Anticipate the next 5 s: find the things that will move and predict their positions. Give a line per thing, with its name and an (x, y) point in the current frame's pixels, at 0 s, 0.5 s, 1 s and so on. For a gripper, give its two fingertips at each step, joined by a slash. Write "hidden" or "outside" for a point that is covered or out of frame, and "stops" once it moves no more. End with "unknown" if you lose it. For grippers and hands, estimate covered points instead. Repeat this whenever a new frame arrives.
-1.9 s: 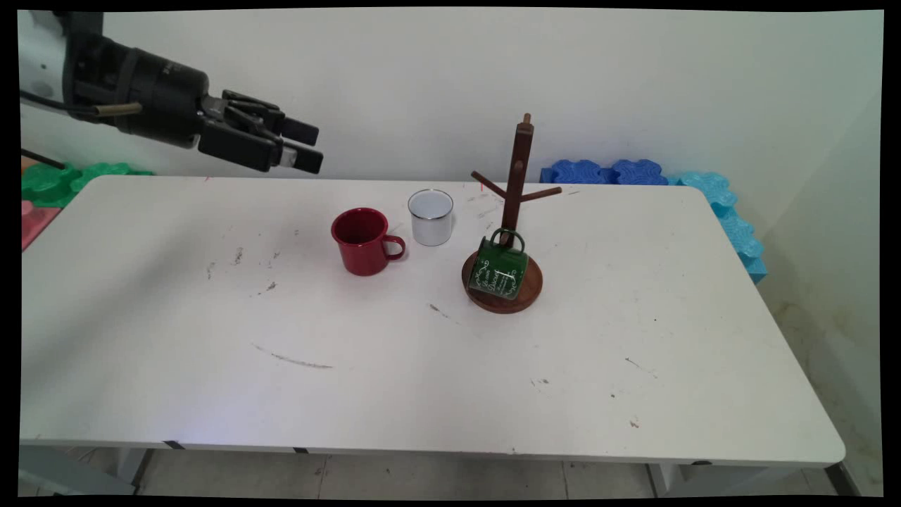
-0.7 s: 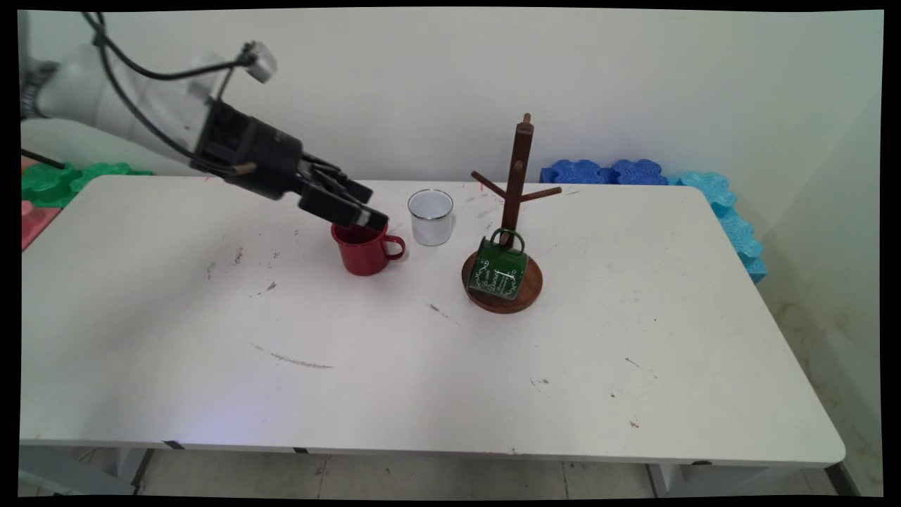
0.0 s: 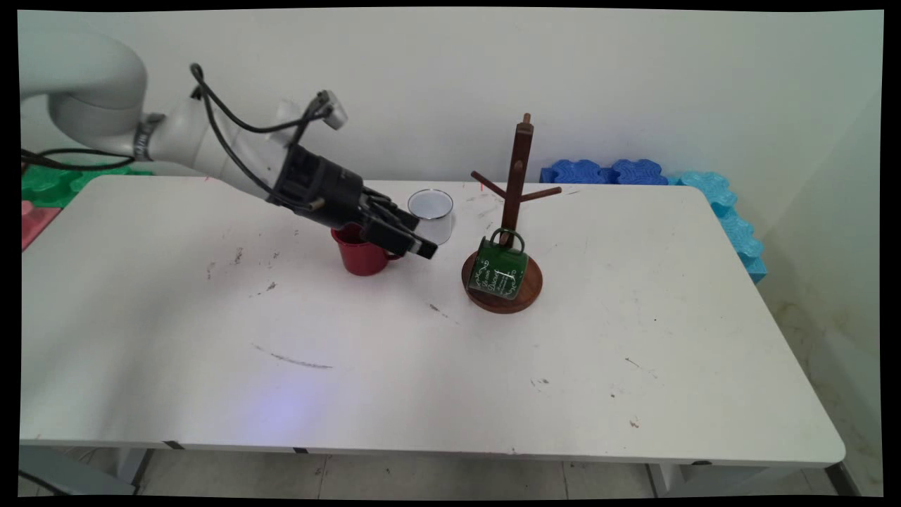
black robot gripper: (434, 252)/(418, 224) (457, 270)/(442, 240) (476, 284)/(460, 255) (488, 288)/(472, 258) (500, 291)/(484, 261) (511, 294)/(496, 264) (508, 289)/(499, 269) (505, 285)/(501, 273) stops

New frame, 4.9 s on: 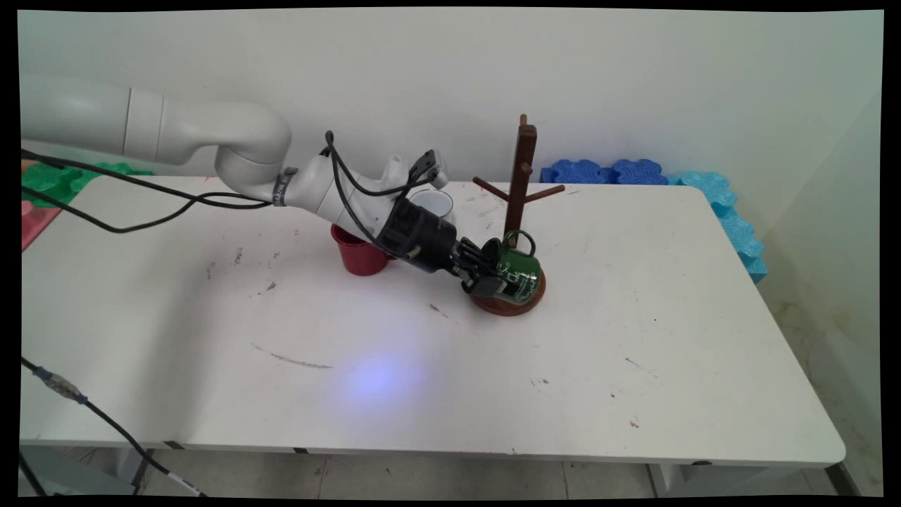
green mug: (514, 273) (513, 273) (513, 273) (513, 272) (519, 269) (527, 273) (535, 278) (531, 289) (507, 290) (477, 287) (436, 284)
black robot gripper: (508, 286)/(504, 275) (507, 286)/(504, 275) (506, 287)/(503, 276) (506, 287)/(503, 275) (512, 284)/(508, 272) (520, 287)/(516, 276) (527, 293)/(523, 282) (523, 305)/(518, 292) (499, 307)/(496, 295) (467, 306)/(465, 294) (424, 304)/(424, 292)

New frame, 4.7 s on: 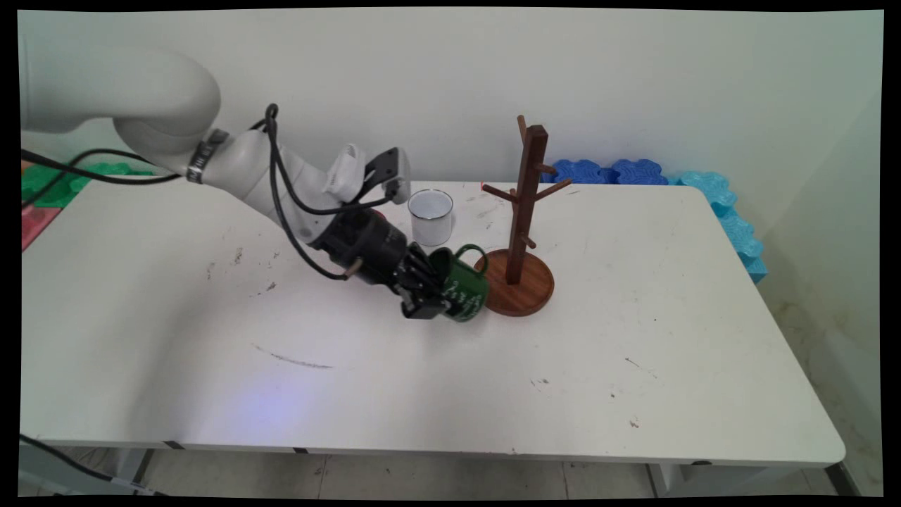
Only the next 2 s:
green mug: (459, 284) (415, 283) (390, 284) (379, 287) (375, 290)
black robot gripper: (449, 304)/(448, 292) (402, 304)/(403, 292) (375, 305)/(376, 293) (361, 309)/(364, 296) (355, 313)/(358, 300)

